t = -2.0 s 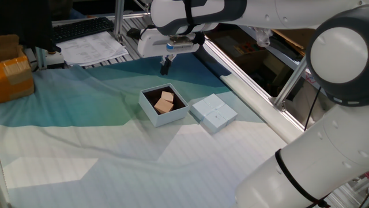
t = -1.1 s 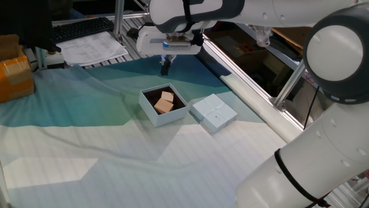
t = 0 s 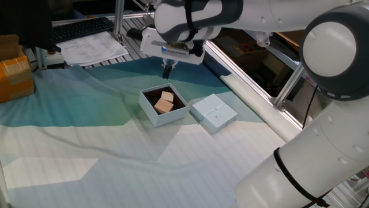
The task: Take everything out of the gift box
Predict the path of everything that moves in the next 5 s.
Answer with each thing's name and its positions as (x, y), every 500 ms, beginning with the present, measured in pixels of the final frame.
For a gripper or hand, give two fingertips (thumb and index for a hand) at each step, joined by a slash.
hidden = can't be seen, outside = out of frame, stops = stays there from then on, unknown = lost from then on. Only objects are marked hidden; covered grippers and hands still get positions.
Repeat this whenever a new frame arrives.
gripper: (165, 77)/(165, 77) (165, 81)/(165, 81) (165, 81)/(165, 81) (165, 81)/(165, 81) (165, 81)/(165, 81) (164, 81)/(164, 81) (164, 81)/(164, 81) (164, 81)/(164, 81) (174, 85)/(153, 77) (175, 86)/(153, 78) (174, 91)/(152, 83)

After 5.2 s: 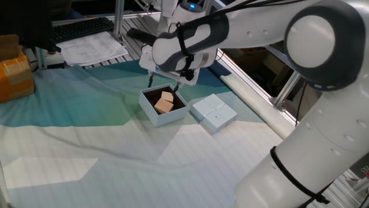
gripper: (172, 94)/(151, 87) (171, 98)/(151, 91) (172, 101)/(152, 94) (172, 104)/(152, 97) (173, 107)/(154, 99) (172, 109)/(154, 101) (172, 111)/(154, 103) stops

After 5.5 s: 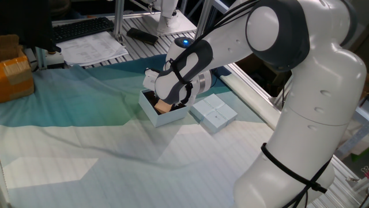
large wooden cube: (164, 108) (164, 105) (164, 102) (164, 99) (162, 97) (157, 97) (150, 98) (147, 101) (146, 102) (134, 125) (125, 142)
human hand: outside outside outside outside (68, 109)/(76, 113) (102, 104)/(109, 109) (146, 97)/(152, 104) (144, 99)/(148, 114) (144, 101)/(148, 117) (130, 123)/(135, 139) (120, 139)/(127, 157)
gripper: (170, 110)/(157, 105) (170, 109)/(158, 103) (171, 104)/(158, 99) (172, 99)/(158, 94) (171, 96)/(157, 91) (164, 95)/(149, 90) (157, 99)/(142, 94) (156, 101)/(141, 95) (155, 102)/(140, 96) (155, 102)/(140, 96) (159, 103)/(137, 95)

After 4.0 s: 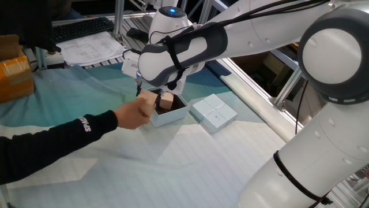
large wooden cube: (146, 102) (134, 125) (125, 142) (125, 151) (128, 158) stops
human hand: (144, 101)/(148, 117) (130, 123)/(135, 139) (120, 139)/(127, 157) (121, 146)/(130, 165) (123, 152)/(133, 170) (113, 145)/(121, 156) (99, 131)/(105, 135) stops
gripper: (155, 102)/(140, 96) (155, 102)/(140, 96) (159, 103)/(137, 95) (160, 101)/(138, 93) (161, 99)/(139, 91) (162, 98)/(141, 91) (167, 94)/(146, 88) (168, 94)/(147, 88) (172, 92)/(151, 87) stops

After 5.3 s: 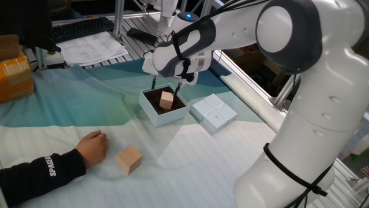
gripper: (174, 94)/(154, 89) (173, 96)/(154, 91) (173, 98)/(154, 93) (174, 99)/(155, 94) (175, 102)/(156, 96) stops

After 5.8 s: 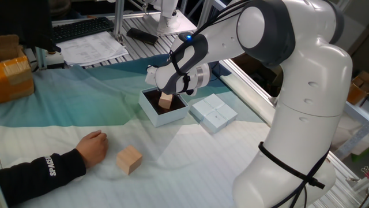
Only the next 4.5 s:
small wooden cube: (165, 100) (166, 98) (167, 95) (166, 92) (163, 91) (159, 93) (157, 95) (156, 96) (154, 96) (151, 98)
light blue open gift box: (164, 106) (164, 106) (164, 106) (161, 105) (156, 106) (153, 111) (151, 114) (154, 120) (156, 126) (157, 128)
human hand: (100, 131)/(106, 135) (100, 131)/(106, 135) (135, 118)/(136, 126) (154, 109)/(153, 119) (147, 111)/(147, 119) (142, 117)/(141, 123) (140, 120)/(139, 126) (143, 123)/(142, 131) (118, 119)/(120, 127) (62, 104)/(70, 111)
gripper: (175, 103)/(156, 98) (170, 102)/(160, 99) (172, 97)/(162, 94) (172, 93)/(162, 90) (168, 93)/(157, 90) (164, 96)/(152, 91) (163, 97)/(151, 93) (162, 98)/(150, 93) (161, 98)/(149, 93) (156, 100)/(144, 95)

